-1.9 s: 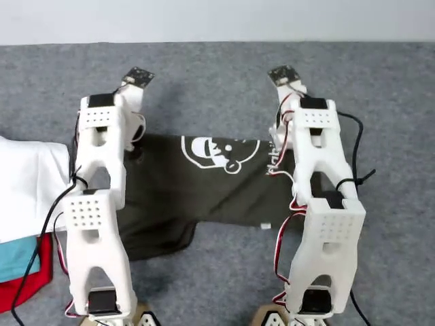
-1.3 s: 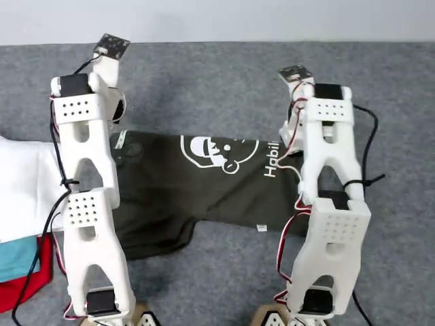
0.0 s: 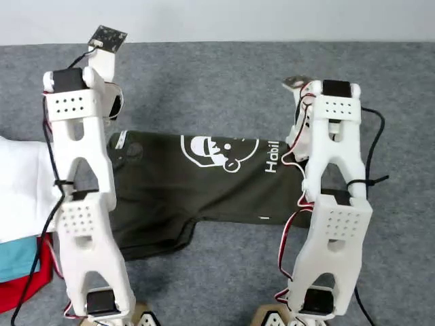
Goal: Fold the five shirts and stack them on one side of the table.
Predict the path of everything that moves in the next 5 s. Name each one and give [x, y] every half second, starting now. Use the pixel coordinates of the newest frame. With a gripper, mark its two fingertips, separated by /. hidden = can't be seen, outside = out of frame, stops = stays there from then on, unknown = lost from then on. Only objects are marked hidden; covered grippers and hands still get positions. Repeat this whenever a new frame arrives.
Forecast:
dark olive printed T-shirt: [208, 187] [208, 187] [208, 187] [208, 187] [208, 187] [208, 187] [208, 187] [208, 187] [213, 182] stops
left gripper: [101, 127]/[115, 130] [46, 147]/[58, 146] outside outside outside outside outside outside outside outside outside
right gripper: [298, 170]/[311, 167] [268, 173]/[281, 168] [183, 203]/[191, 194] [152, 246]/[155, 233] [136, 257]/[137, 241] [133, 244]/[133, 231] [133, 237]/[133, 228] [138, 223]/[138, 218] [154, 189]/[156, 183] [163, 167]/[166, 161] [167, 156]/[175, 146]

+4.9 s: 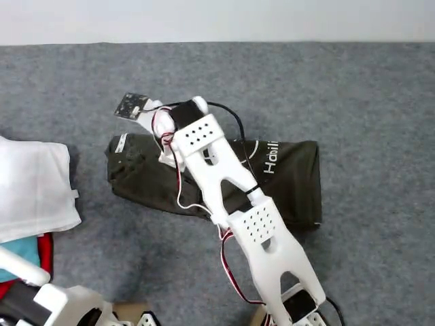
dark olive printed T-shirt: [215, 180] [215, 180] [215, 180] [215, 180] [215, 180] [215, 180] [215, 180] [216, 180] [218, 181] [261, 186] [285, 189]
right gripper: [167, 158]/[174, 147] [168, 152]/[177, 141] [233, 174]/[244, 166] [298, 196]/[311, 190] [294, 187]/[311, 184] [290, 178]/[312, 178] [287, 177]/[311, 178] [289, 185]/[309, 185] [296, 189]/[305, 189] [343, 195]/[350, 194] [370, 198]/[376, 197]

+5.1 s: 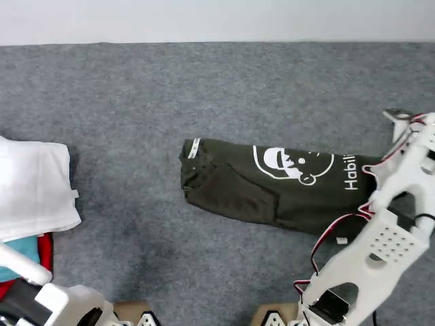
dark olive printed T-shirt: [288, 190] [279, 188] [248, 183] [238, 182] [233, 180] [232, 179] [231, 179] [231, 179] [229, 181] stops
right gripper: [374, 198]/[380, 197] [342, 183]/[348, 181] [266, 169]/[272, 166] [235, 161]/[241, 157] [211, 163]/[217, 158] [203, 173]/[212, 165] [216, 181]/[225, 174] [230, 189]/[237, 183] [204, 185]/[210, 180] [188, 174]/[193, 169] [188, 155]/[193, 150]

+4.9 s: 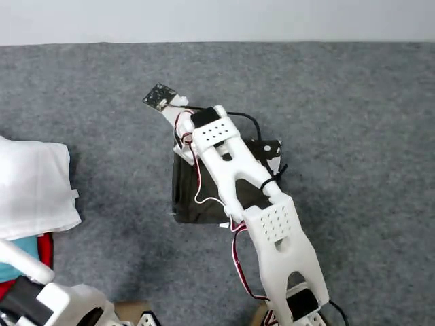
right gripper: [185, 156]/[190, 151] [203, 157]/[209, 153] [232, 183]/[239, 179] [239, 211]/[245, 207] [238, 211]/[243, 207] [215, 192]/[220, 187] [200, 212]/[205, 207] [242, 174]/[248, 170] [259, 166]/[265, 162] [257, 167]/[265, 164] [253, 178]/[267, 177]

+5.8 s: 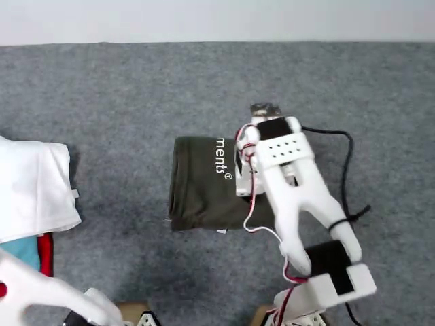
dark olive printed T-shirt: [226, 184] [226, 184] [227, 185] [240, 192] [267, 177] [274, 164] [273, 161] [273, 162] [274, 164] stops
left gripper: outside outside outside outside [42, 192]/[50, 192] [87, 189]/[94, 190] [106, 187]/[114, 188] [109, 187]/[117, 188] [111, 187]/[119, 189] [113, 187]/[120, 189] [120, 195]/[127, 197]
right gripper: [246, 196]/[268, 198] [237, 207]/[256, 205] [243, 210]/[253, 208] [269, 213]/[275, 210] [308, 175]/[313, 171] [314, 147]/[318, 141] [305, 140]/[308, 134] [307, 140]/[314, 134] [312, 141]/[325, 136] [317, 143]/[335, 138] [312, 153]/[330, 150]

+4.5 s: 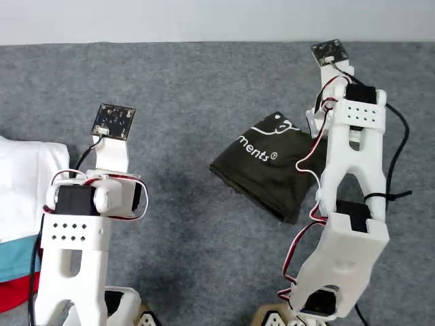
left gripper: [113, 187]/[120, 189] [120, 195]/[127, 197] [126, 204]/[133, 205] [128, 210]/[135, 211] [128, 216]/[135, 218] [128, 221]/[135, 223] stops
right gripper: [317, 143]/[335, 138] [312, 153]/[330, 150] [307, 163]/[326, 162] [297, 163]/[317, 165] [286, 161]/[306, 167] [276, 159]/[297, 168] [274, 159]/[295, 169] [271, 160]/[292, 169] [270, 161]/[290, 170] [275, 162]/[291, 168] [279, 163]/[291, 167]

